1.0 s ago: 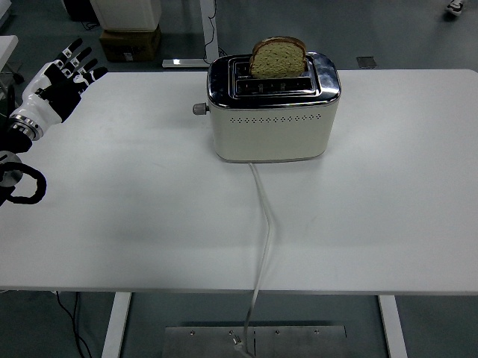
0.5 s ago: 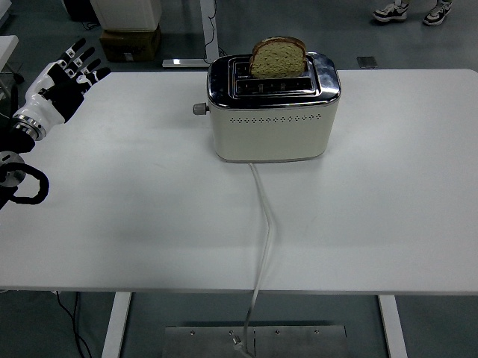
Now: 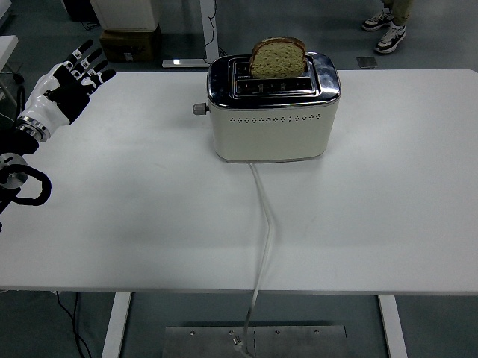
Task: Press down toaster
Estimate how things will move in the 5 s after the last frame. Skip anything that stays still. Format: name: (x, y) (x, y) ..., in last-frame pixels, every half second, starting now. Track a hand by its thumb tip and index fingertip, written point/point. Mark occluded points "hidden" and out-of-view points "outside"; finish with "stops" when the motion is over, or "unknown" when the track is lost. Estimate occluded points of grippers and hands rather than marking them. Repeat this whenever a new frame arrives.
slice of bread: (278, 62) (278, 62) (278, 62) (278, 62) (278, 62) (278, 62) (278, 62) (278, 64) (279, 68) (279, 75) (279, 81)
gray toaster lever: (200, 109) (200, 109) (200, 109) (200, 109) (200, 109) (200, 109) (200, 109) (201, 110) (202, 114) (203, 121) (204, 127)
left robot hand: (114, 72)/(107, 62) (114, 70)/(106, 61) (114, 63)/(106, 54) (161, 97)/(153, 75) (136, 123)/(144, 72) (141, 155)/(162, 98) (162, 157)/(183, 103) (172, 157)/(194, 102) (178, 163)/(200, 109) (183, 170)/(203, 117) (186, 177)/(205, 124)

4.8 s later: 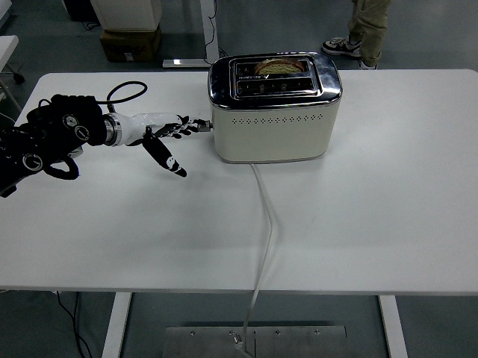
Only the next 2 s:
slice of bread: (279, 81) (279, 81) (283, 65) (282, 62) (282, 62)
gray toaster lever: (204, 126) (205, 129) (205, 112) stops
left robot hand: (186, 175)/(205, 122) (187, 180)/(205, 127) (175, 184)/(191, 134) (158, 124)/(167, 69) outside

